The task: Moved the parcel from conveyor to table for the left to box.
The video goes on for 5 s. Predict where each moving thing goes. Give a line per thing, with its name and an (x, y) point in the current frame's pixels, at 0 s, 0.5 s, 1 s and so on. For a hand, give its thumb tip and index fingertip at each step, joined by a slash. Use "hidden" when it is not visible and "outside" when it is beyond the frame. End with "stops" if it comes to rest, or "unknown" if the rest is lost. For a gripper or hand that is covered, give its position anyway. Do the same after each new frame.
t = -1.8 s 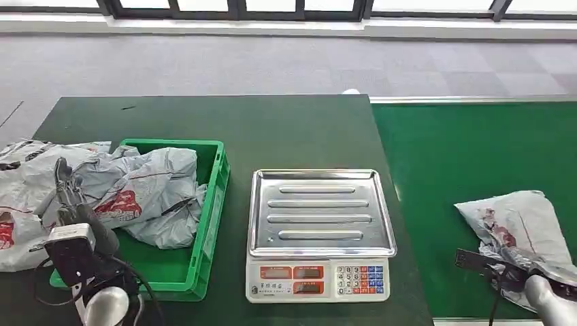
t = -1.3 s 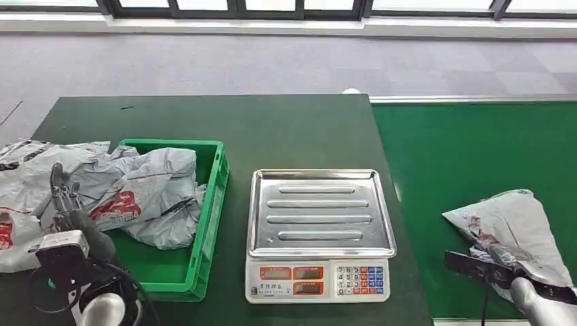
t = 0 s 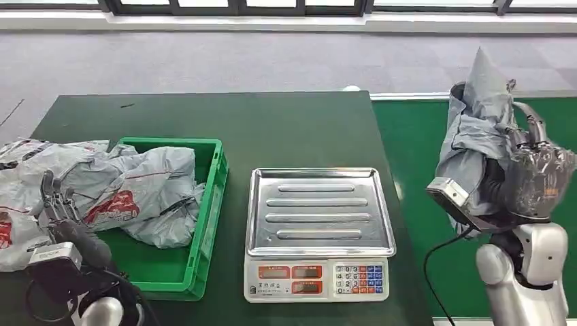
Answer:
grey plastic parcel with red print: (476, 144) (408, 132) (308, 133) (287, 164) (277, 184) (274, 191) (275, 199) (275, 207) stops
left robot hand: (59, 226)/(48, 172) (75, 213)/(63, 162) (88, 204)/(79, 154) (88, 206)/(78, 158) (83, 214)/(75, 163) (98, 214)/(87, 159) (151, 197)/(122, 139) (204, 180)/(157, 118) (227, 202)/(214, 149) (242, 225)/(273, 189) (252, 221)/(276, 193)
right robot hand: (489, 160)/(514, 103) (418, 136)/(429, 82) (317, 129)/(308, 81) (287, 165)/(272, 113) (277, 194)/(257, 130) (286, 205)/(273, 133) (304, 207)/(318, 138) (321, 209)/(362, 142) (333, 209)/(390, 142) (342, 209)/(406, 141) (343, 216)/(405, 148)

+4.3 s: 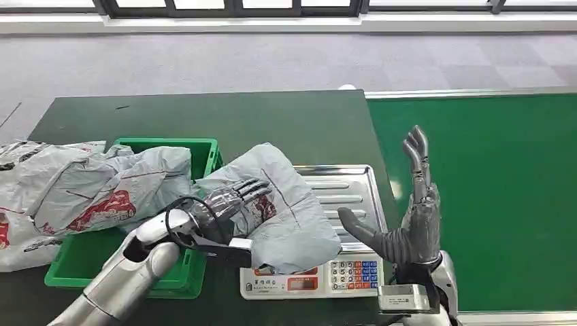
grey plastic parcel with red print: (276, 209) (278, 209) (279, 210) (274, 207) (262, 196) (231, 178) (197, 166) (140, 166) (105, 170) (115, 174) (128, 179)
left robot hand: (238, 225)/(269, 188) (248, 225)/(279, 191) (257, 215)/(274, 194) (255, 205)/(272, 188) (243, 188)/(256, 172) (207, 164)/(217, 151) (163, 149)/(169, 136) (110, 154)/(110, 138) (91, 164)/(92, 148) (127, 180)/(113, 148) (135, 190)/(104, 141)
right robot hand: (342, 210)/(405, 141) (343, 209)/(407, 140) (343, 222)/(403, 155) (345, 221)/(404, 153) (346, 218)/(411, 151) (350, 218)/(420, 152) (351, 220)/(421, 156) (349, 220)/(415, 155) (346, 214)/(411, 147) (343, 212)/(403, 144) (340, 216)/(401, 150)

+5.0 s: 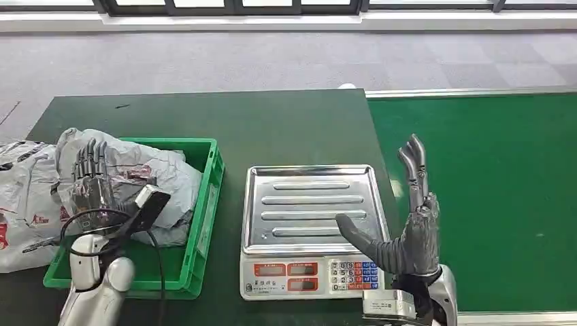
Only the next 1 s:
left robot hand: (135, 190)/(104, 141) (111, 189)/(51, 144) (110, 224)/(136, 145)
right robot hand: (340, 216)/(401, 150) (346, 231)/(411, 169) (355, 252)/(412, 164)

